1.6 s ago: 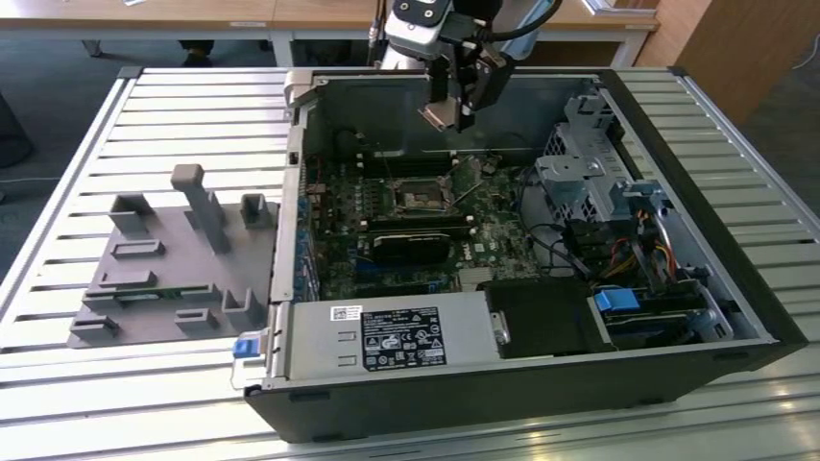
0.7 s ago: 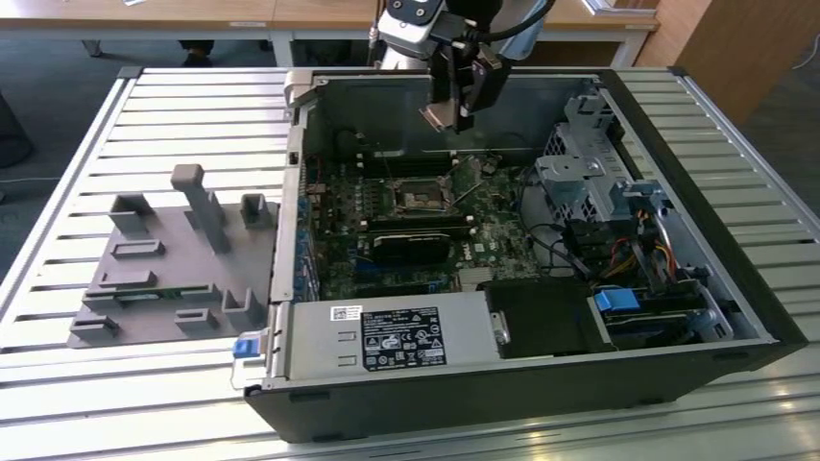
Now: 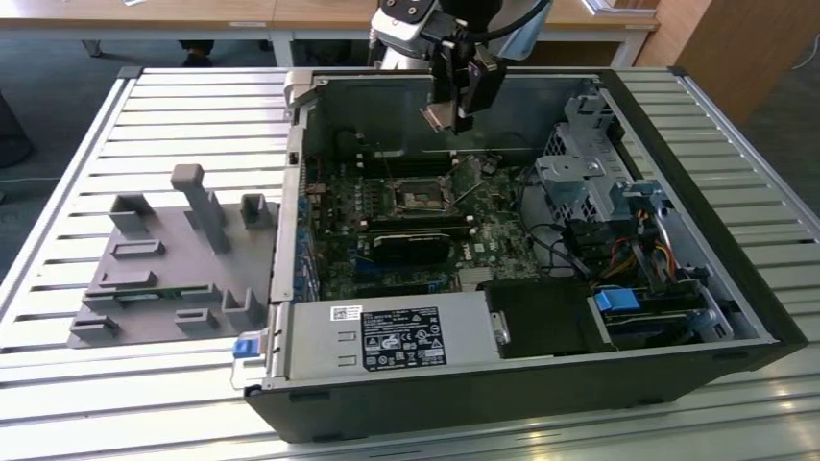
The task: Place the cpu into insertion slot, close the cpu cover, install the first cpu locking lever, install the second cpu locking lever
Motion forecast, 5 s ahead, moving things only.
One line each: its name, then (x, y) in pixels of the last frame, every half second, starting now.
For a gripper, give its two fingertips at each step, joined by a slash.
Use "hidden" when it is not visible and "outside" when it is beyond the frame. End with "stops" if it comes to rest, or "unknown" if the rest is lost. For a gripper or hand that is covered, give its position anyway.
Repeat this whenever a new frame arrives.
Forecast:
square silver CPU: (442, 115) (442, 116) (442, 117) (442, 118) (442, 119) (442, 121) (442, 125) (442, 129) (441, 134) (440, 137) (439, 141)
gripper: (458, 141)/(441, 117) (457, 142)/(442, 117) (456, 143)/(443, 118) (455, 144)/(444, 118) (454, 145)/(446, 119) (453, 147)/(447, 121) (451, 152)/(446, 126) (450, 156)/(445, 130) (450, 160)/(445, 134) (449, 163)/(444, 138) (449, 167)/(444, 141)

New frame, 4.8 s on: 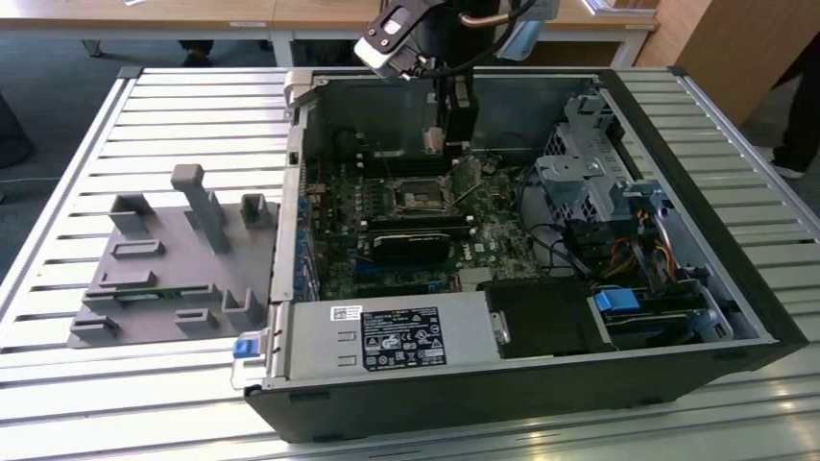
square silver CPU: (439, 140) (439, 145) (437, 151) (436, 154) (435, 157) (434, 160) (433, 163) (432, 165) (430, 168) stops
gripper: (449, 165)/(444, 140) (448, 169)/(443, 144) (447, 174)/(442, 149) (446, 179)/(440, 153) (446, 181)/(439, 156) (445, 184)/(439, 159) (444, 187)/(437, 162) (442, 190)/(435, 165) stops

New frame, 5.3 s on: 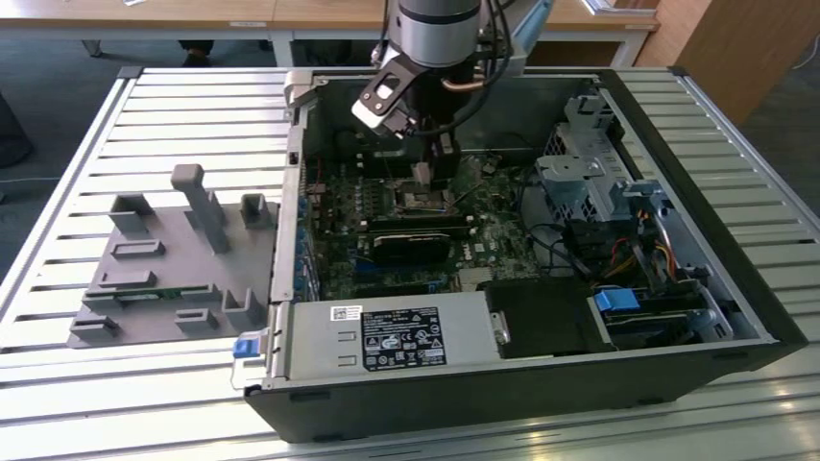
square silver CPU: (427, 173) (426, 175) (425, 176) (424, 178) (423, 180) (423, 182) (422, 184) (422, 186) stops
gripper: (436, 195)/(430, 171) (435, 197)/(430, 173) (433, 199)/(428, 175) (432, 201)/(427, 177) (431, 203)/(426, 180) (429, 206)/(425, 183) stops

